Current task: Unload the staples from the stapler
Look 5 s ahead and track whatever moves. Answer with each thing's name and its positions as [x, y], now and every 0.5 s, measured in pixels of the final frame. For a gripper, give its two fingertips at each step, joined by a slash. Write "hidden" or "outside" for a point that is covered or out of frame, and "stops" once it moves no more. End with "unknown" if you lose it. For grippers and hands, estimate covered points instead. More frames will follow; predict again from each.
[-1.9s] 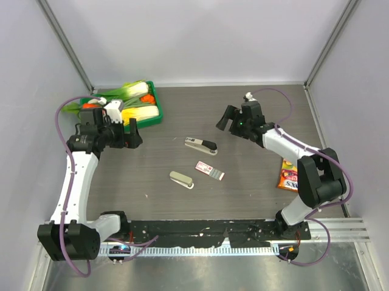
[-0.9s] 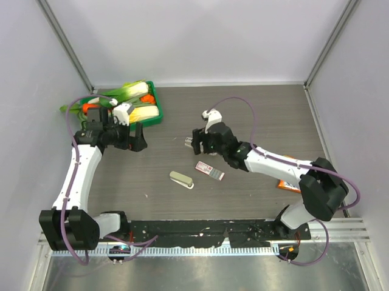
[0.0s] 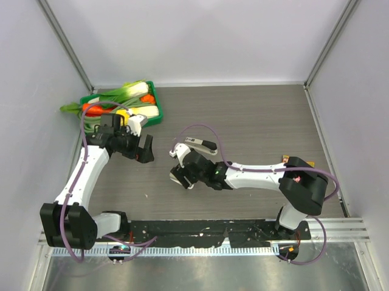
small beige stapler: [182, 179] [182, 179] [175, 171] [174, 160] [173, 150] [173, 151] [174, 152] [177, 155] hidden hidden hidden
robot's left gripper: [137, 152]/[154, 158] [137, 153]/[154, 160] [141, 153]/[158, 159] [149, 156]/[164, 164] [157, 160]/[168, 169] [163, 162]/[165, 164] [159, 159]/[161, 160] [158, 157]/[159, 158] [160, 152]/[161, 154] stops
robot's right gripper: [180, 178]/[192, 165] [182, 183]/[189, 173] [176, 173]/[181, 167] [176, 161]/[182, 158] [177, 154]/[183, 152] [174, 157]/[180, 155] [176, 158]/[182, 157] [179, 164]/[185, 162] [182, 166]/[187, 164] [185, 166]/[190, 164] [187, 169]/[192, 167]

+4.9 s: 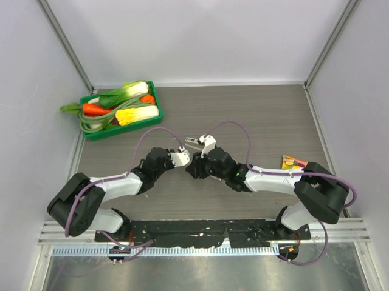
small beige stapler: hidden hidden [173, 143] hidden hidden [150, 172] stops
grey and black stapler: [201, 145] hidden hidden hidden [201, 145] [201, 145] [201, 145] [201, 145] [202, 145] [194, 146] [184, 146]
robot's left gripper: [164, 153]/[165, 154] [163, 150]/[167, 156] [138, 137]/[152, 145] [123, 129]/[143, 133] [118, 129]/[139, 132] [119, 129]/[141, 132] [125, 133]/[146, 136] [129, 136]/[149, 140] [132, 137]/[152, 142] [148, 152]/[166, 161] [166, 154]/[179, 165]
robot's right gripper: [187, 169]/[192, 167] [174, 144]/[180, 141] [172, 150]/[178, 147] [151, 174]/[156, 169] [147, 178]/[156, 171] [157, 163]/[171, 153] [197, 142]/[213, 133] [200, 149]/[211, 141] [203, 146]/[208, 143] [195, 141]/[201, 139] [182, 148]/[188, 147]

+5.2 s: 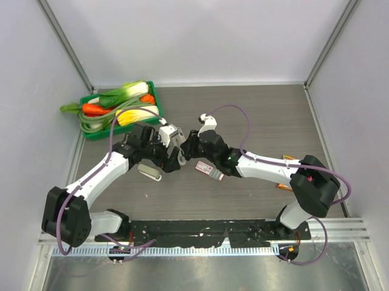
grey and black stapler: [181, 147] [181, 148] [182, 148] [185, 147] [187, 149] [194, 156] [199, 161] [200, 150] [200, 121] [194, 123] [197, 133]
robot's left gripper: [169, 156]/[180, 167] [172, 157]/[182, 166] [177, 161]/[180, 164] [174, 160]/[175, 161] [167, 155]/[167, 156] [166, 152]/[167, 153] [165, 149]/[166, 149] [168, 149]/[169, 150] [178, 149]/[181, 153] [153, 137]/[165, 144] [150, 139]/[165, 146]
robot's right gripper: [182, 146]/[188, 145] [182, 147]/[187, 147] [182, 148]/[187, 148] [183, 156]/[188, 156] [189, 159]/[194, 158] [199, 166]/[204, 164] [205, 170]/[210, 168] [203, 163]/[208, 161] [199, 125]/[205, 124] [197, 129]/[202, 127] [197, 132]/[202, 129]

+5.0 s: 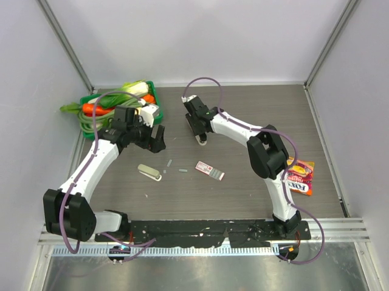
grey staple strip: [170, 163] [170, 163] [170, 163] [170, 163] [170, 163] [169, 163] [168, 161] [176, 147] [181, 138] [185, 130] [185, 130]
robot's left gripper: [150, 139]/[165, 146] [149, 141]/[164, 148] [165, 152]/[174, 159] [168, 156]/[175, 161] [170, 157]/[175, 161] [170, 158]/[174, 160] [171, 159]/[173, 160] [181, 138]/[183, 139] [181, 127]/[182, 126] [186, 123]/[187, 122] [187, 123]/[187, 122]
robot's right gripper: [197, 132]/[202, 129] [190, 131]/[200, 127] [204, 119]/[216, 116] [211, 135]/[219, 133] [211, 133]/[217, 131] [212, 133]/[217, 132] [212, 133]/[216, 132] [209, 137]/[218, 135] [197, 139]/[206, 137] [190, 134]/[195, 133] [186, 128]/[190, 129]

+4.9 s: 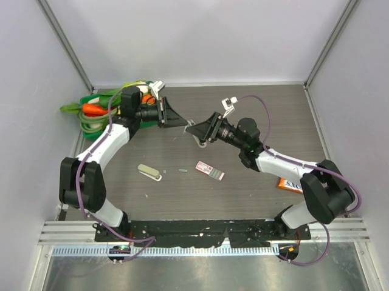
grey staple strip: [185, 130] [186, 131] [187, 133] [191, 137] hidden hidden hidden hidden hidden hidden hidden
robot's left gripper: [187, 123]/[187, 122] [187, 122]/[187, 121] [186, 122]/[187, 121] [179, 123]/[186, 123] [203, 155]/[208, 161] [204, 155]/[210, 160] [205, 158]/[210, 162] [201, 163]/[206, 167] [196, 153]/[203, 157] [178, 134]/[185, 138] [175, 143]/[182, 146]
robot's right gripper: [187, 129]/[191, 130] [184, 127]/[186, 128] [182, 127]/[183, 127] [194, 136]/[196, 136] [233, 144]/[236, 145] [242, 147]/[245, 148] [240, 148]/[243, 149] [238, 151]/[241, 151] [227, 162]/[230, 161] [213, 167]/[216, 166] [212, 167]/[215, 166]

